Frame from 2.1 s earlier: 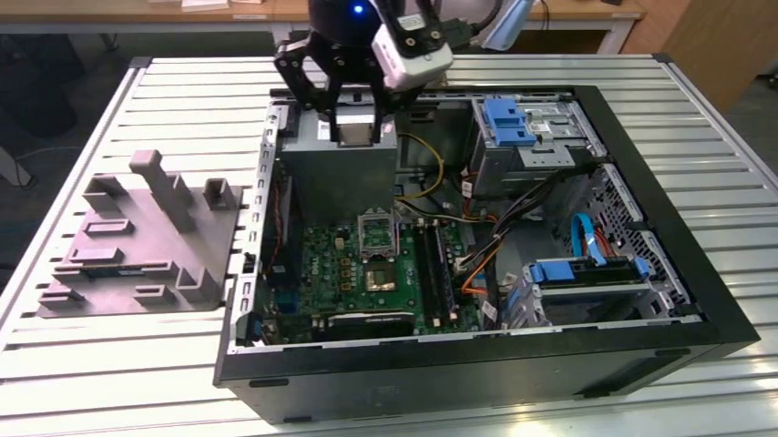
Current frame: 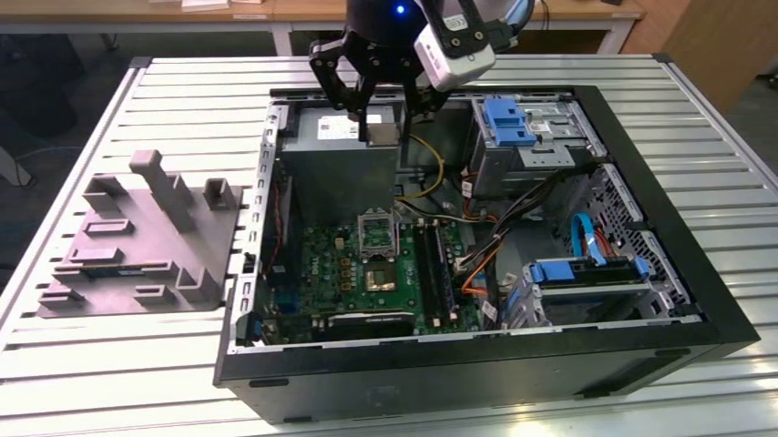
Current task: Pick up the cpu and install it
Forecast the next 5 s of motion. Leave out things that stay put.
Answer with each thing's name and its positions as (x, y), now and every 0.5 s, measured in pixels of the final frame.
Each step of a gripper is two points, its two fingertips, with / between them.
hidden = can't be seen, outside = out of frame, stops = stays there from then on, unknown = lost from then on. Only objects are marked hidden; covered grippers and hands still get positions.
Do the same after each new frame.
silver square CPU: (383, 134) (383, 134) (383, 136) (383, 139) (383, 144) (382, 147) (381, 149) (381, 151) (381, 152) (381, 161) (382, 170)
gripper: (403, 141)/(368, 141) (403, 141)/(368, 141) (404, 143)/(368, 143) (404, 146)/(368, 146) (404, 151)/(368, 152) (403, 153)/(368, 154) (401, 157)/(366, 157) (401, 158)/(366, 158) (401, 159)/(366, 160) (402, 167)/(367, 168) (402, 175)/(367, 175)

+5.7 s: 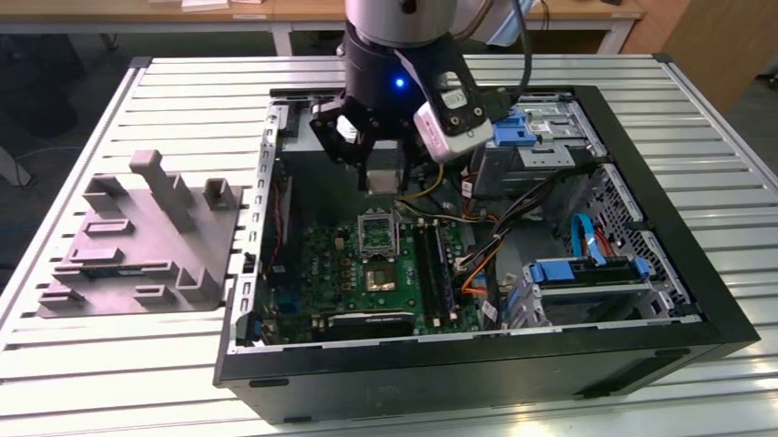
silver square CPU: (383, 182) (382, 187) (382, 191) (382, 194) (382, 194) (382, 197) (383, 201) (382, 207) (382, 213) (382, 218) (381, 223)
gripper: (403, 188)/(368, 189) (403, 193)/(368, 194) (403, 200)/(369, 200) (403, 201)/(369, 202) (403, 201)/(369, 202) (403, 202)/(369, 203) (403, 208)/(369, 209) (403, 213)/(369, 214) (403, 218)/(369, 219) (402, 223)/(370, 224) (402, 227)/(370, 228)

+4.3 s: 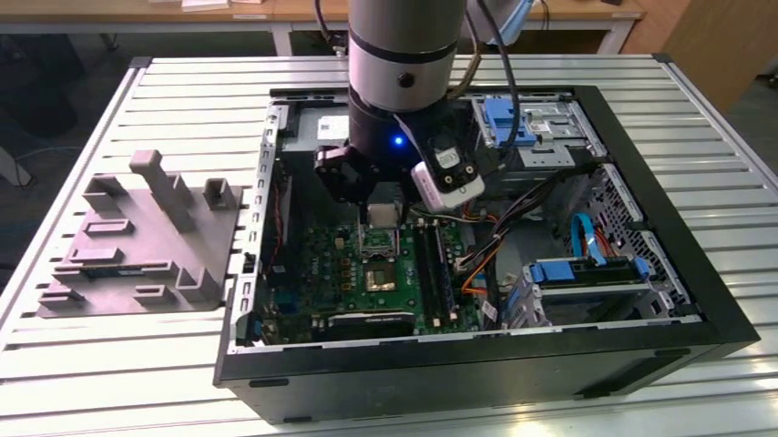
silver square CPU: (382, 216) (381, 221) (381, 225) (381, 230) (381, 235) (381, 237) (381, 239) (381, 241) (381, 245) (381, 250) (381, 255)
gripper: (402, 221)/(370, 222) (402, 226)/(370, 226) (402, 230)/(370, 231) (402, 234)/(370, 235) (401, 239)/(371, 240) (401, 242)/(371, 243) (401, 242)/(371, 243) (402, 246)/(371, 247) (402, 251)/(371, 252) (401, 255)/(371, 256) (400, 259)/(371, 260)

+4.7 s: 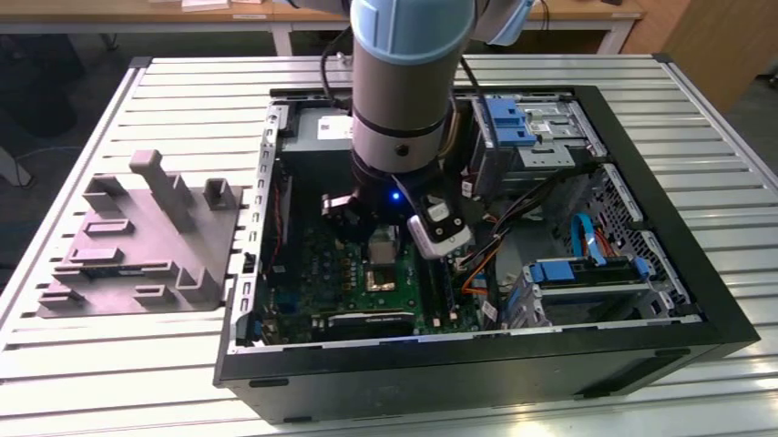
silver square CPU: (381, 252) (381, 257) (381, 259) (381, 259) (381, 260) (381, 262) (381, 264) (381, 266) stops
gripper: (401, 257)/(371, 258) (400, 261)/(371, 262) (400, 263)/(371, 264) (400, 263)/(371, 265) (400, 264)/(371, 265) (400, 266)/(371, 267) (400, 269)/(371, 270) stops

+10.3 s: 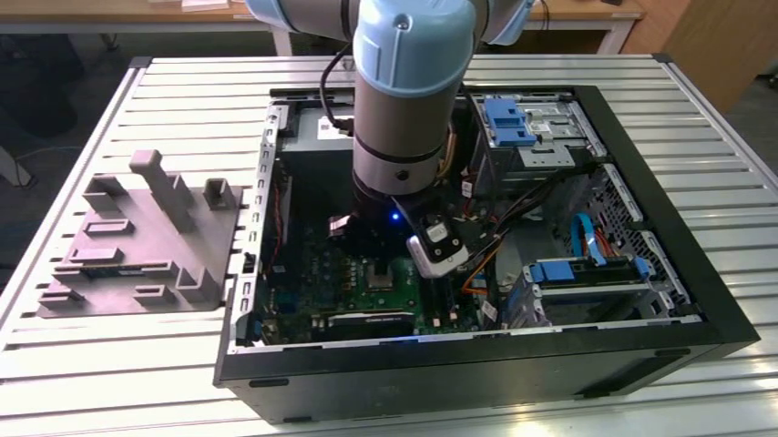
gripper: (389, 271)/(380, 272) (385, 271)/(384, 271) (385, 271)/(384, 271) (385, 271)/(384, 271) (385, 270)/(384, 270) (385, 265)/(384, 265) (385, 259)/(384, 259) (386, 255)/(386, 255) stops

